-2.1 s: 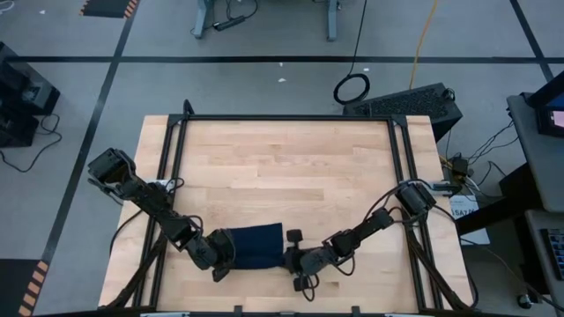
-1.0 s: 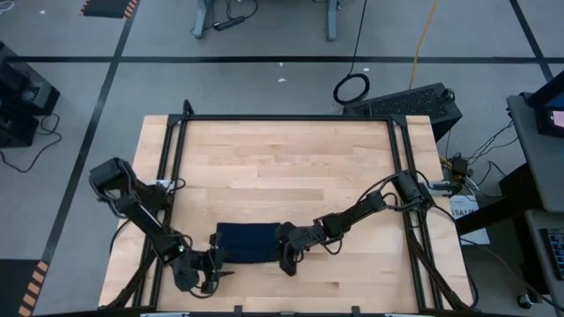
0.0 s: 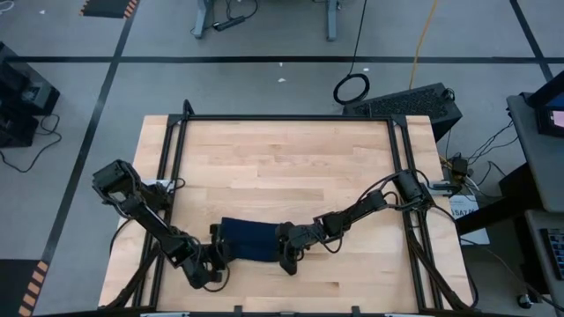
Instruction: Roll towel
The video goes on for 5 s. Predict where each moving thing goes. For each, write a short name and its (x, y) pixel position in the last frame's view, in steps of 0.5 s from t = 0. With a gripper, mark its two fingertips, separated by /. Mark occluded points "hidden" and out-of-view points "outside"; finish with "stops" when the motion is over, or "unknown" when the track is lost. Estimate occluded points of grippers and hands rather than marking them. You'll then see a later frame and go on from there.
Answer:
navy blue towel: (252, 240) (256, 241) (252, 247) (252, 254) (254, 249) (259, 245) (258, 246) (255, 249) stops
robot's left gripper: (237, 245)/(237, 257) (238, 251)/(238, 253) (236, 257)/(236, 258) (235, 264)/(235, 266) (236, 255)/(236, 256) (243, 254)/(243, 255) (243, 255)/(243, 256) (238, 256)/(237, 265) (226, 249)/(224, 263) (232, 249)/(230, 265) (235, 255)/(235, 259)
robot's right gripper: (274, 258)/(274, 258) (276, 261)/(276, 256) (283, 273)/(280, 257) (275, 278)/(273, 262) (274, 270)/(273, 258) (277, 270)/(277, 254) (276, 264)/(276, 252) stops

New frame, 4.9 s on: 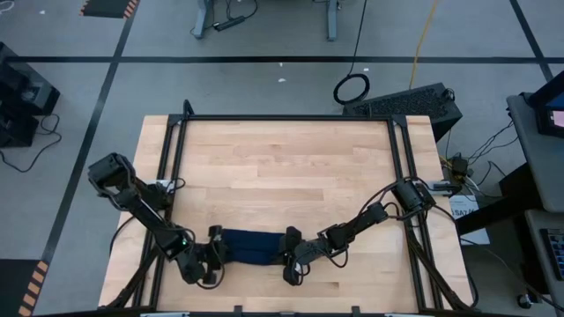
robot's right gripper: (274, 261)/(274, 259) (286, 269)/(286, 259) (290, 275)/(289, 263) (276, 261)/(276, 252) (274, 262)/(274, 260) (273, 261)/(273, 260) (272, 257)/(272, 256) (272, 256)/(273, 256) (274, 261)/(275, 256) (279, 278)/(276, 264) (271, 269)/(269, 256)

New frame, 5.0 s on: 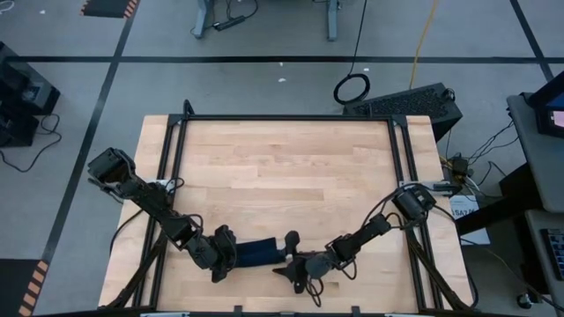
navy blue towel: (250, 254) (250, 253) (249, 252) (248, 252) (247, 253) (247, 252) (250, 251) (256, 249) (261, 246) (264, 244) (266, 242)
robot's left gripper: (241, 260)/(241, 261) (241, 260)/(241, 261) (240, 254)/(240, 255) (235, 248)/(235, 258) (226, 251)/(224, 267) (225, 252)/(224, 264) (227, 255)/(227, 257) (237, 254)/(237, 255) (247, 251)/(247, 252) (249, 246)/(249, 246) (250, 245)/(250, 246)
robot's right gripper: (271, 269)/(269, 256) (270, 265)/(268, 251) (271, 261)/(269, 249) (270, 256)/(270, 254) (270, 258)/(270, 256) (269, 257)/(270, 255) (271, 259)/(271, 256) (288, 255)/(288, 245) (279, 258)/(278, 248) (268, 250)/(268, 249) (273, 242)/(273, 242)

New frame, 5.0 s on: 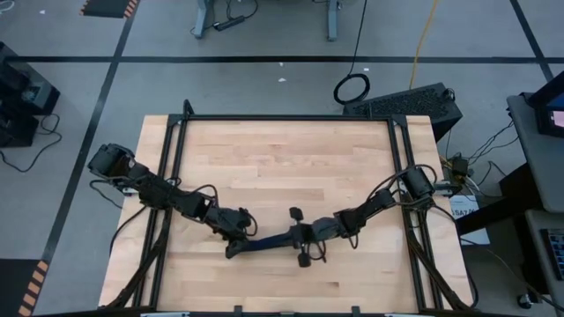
robot's left gripper: (250, 245)/(250, 246) (251, 244)/(251, 245) (250, 242)/(251, 244) (253, 235)/(252, 245) (258, 242)/(258, 243) (256, 243)/(256, 243) (244, 243)/(244, 243) (237, 246)/(237, 246) (234, 243)/(234, 243) (235, 244)/(235, 245) (248, 229)/(248, 229)
robot's right gripper: (273, 242)/(273, 242) (272, 240)/(272, 240) (271, 236)/(271, 236) (272, 236)/(272, 236) (273, 236)/(273, 236) (273, 237)/(273, 237) (273, 237)/(273, 237) (274, 238)/(274, 238) (273, 238)/(273, 238) (272, 234)/(272, 234) (283, 234)/(283, 234)

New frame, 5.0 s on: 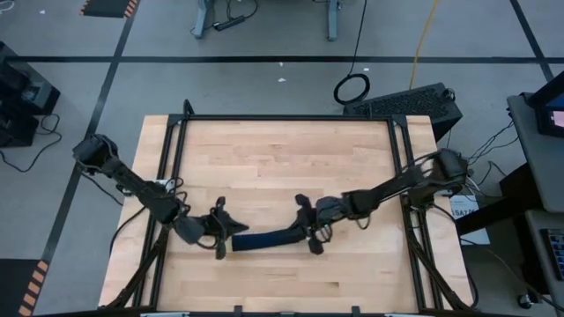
robot's left gripper: (248, 229)/(248, 229) (255, 200)/(256, 200) (257, 194)/(257, 194) (249, 196)/(249, 196) (240, 197)/(240, 197) (240, 198)/(240, 198) (239, 194)/(239, 194) (232, 192)/(232, 192) (222, 189)/(222, 189) (221, 182)/(221, 182) (221, 183)/(221, 183)
robot's right gripper: (283, 234)/(283, 234) (325, 204)/(325, 204) (337, 198)/(337, 198) (338, 200)/(338, 200) (339, 204)/(339, 204) (342, 204)/(342, 204) (345, 203)/(345, 203) (355, 198)/(355, 198) (356, 197)/(356, 197) (356, 199)/(356, 199) (355, 191)/(355, 191)

